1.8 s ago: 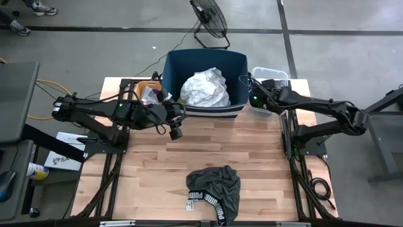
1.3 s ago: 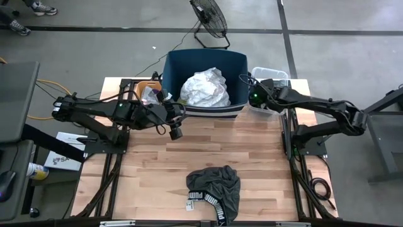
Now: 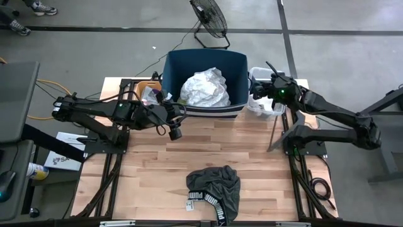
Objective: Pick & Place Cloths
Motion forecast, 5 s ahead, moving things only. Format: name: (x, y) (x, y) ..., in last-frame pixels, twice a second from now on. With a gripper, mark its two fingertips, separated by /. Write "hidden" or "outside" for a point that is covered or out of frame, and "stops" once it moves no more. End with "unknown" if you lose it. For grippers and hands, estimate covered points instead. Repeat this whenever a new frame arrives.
robot's left gripper: (185, 106)/(188, 114) (185, 106)/(188, 114) (184, 108)/(187, 116) (179, 116)/(181, 124) (172, 129)/(172, 137) (162, 131)/(161, 138) (154, 128)/(153, 135) (151, 127)/(151, 134) (157, 128)/(157, 134) (159, 130)/(159, 131) (160, 126)/(160, 126)
robot's right gripper: (256, 83)/(259, 83) (247, 90)/(247, 90) (238, 117)/(238, 117) (231, 147)/(231, 147) (224, 164)/(224, 164) (224, 176)/(224, 176) (224, 188)/(224, 184) (223, 192)/(220, 182) (220, 192)/(216, 182) stops

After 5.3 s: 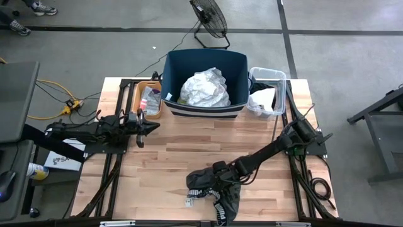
dark gray Puma boxer shorts: (216, 192) (215, 188) (211, 180) (205, 162) (216, 125) (243, 96) (267, 79) (286, 73) (281, 80) (267, 89) (268, 87)
robot's right gripper: (223, 193)/(220, 183) (219, 182)/(219, 181) (212, 176)/(212, 176) (207, 159)/(207, 159) (223, 119)/(223, 119) (253, 87)/(253, 86) (279, 70)/(280, 70) (295, 64)/(295, 64) (292, 67)/(293, 67) (283, 76)/(283, 76) (280, 76)/(280, 76)

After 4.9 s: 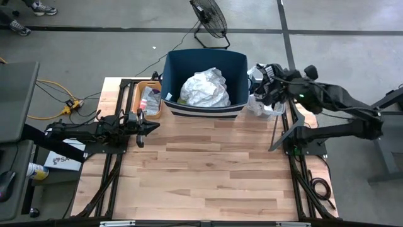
dark gray Puma boxer shorts: (268, 86) (268, 90) (270, 92) (271, 93) (271, 94) (270, 94) stops
robot's right gripper: (280, 75)/(281, 74) (277, 79)/(277, 79) (270, 86)/(270, 86) (265, 89)/(265, 89) (264, 84)/(268, 82) (274, 96)/(284, 93) (280, 101)/(291, 99) (277, 101)/(284, 99) (275, 96)/(275, 96) (263, 96)/(263, 96) (262, 96)/(262, 96)

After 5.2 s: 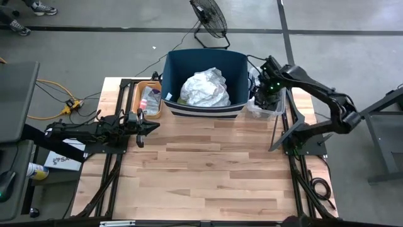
robot's right gripper: (263, 93)/(263, 93) (269, 99)/(274, 96) (270, 97)/(273, 96) (267, 94)/(267, 94) (266, 94)/(266, 94) (271, 89)/(271, 89) (258, 100)/(258, 100) (272, 83)/(272, 83) (272, 83)/(272, 83) (270, 85)/(272, 84) (269, 85)/(275, 81)

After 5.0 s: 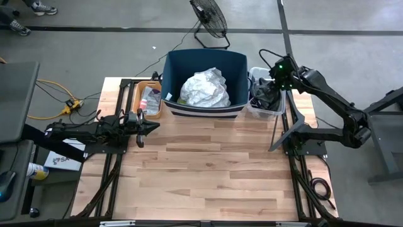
robot's right gripper: (269, 86)/(274, 82) (269, 98)/(274, 95) (264, 95)/(269, 93) (266, 92)/(271, 89) (264, 89)/(268, 87) (252, 105)/(253, 101) (245, 108)/(245, 105) (251, 116)/(250, 113) (253, 123)/(251, 119) (251, 134)/(250, 130) (251, 133)/(250, 130)

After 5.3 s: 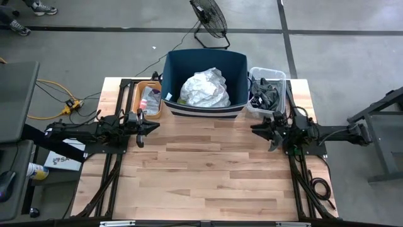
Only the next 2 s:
robot's right gripper: (251, 130)/(250, 127) (254, 140)/(252, 134) (251, 134)/(250, 127) stops

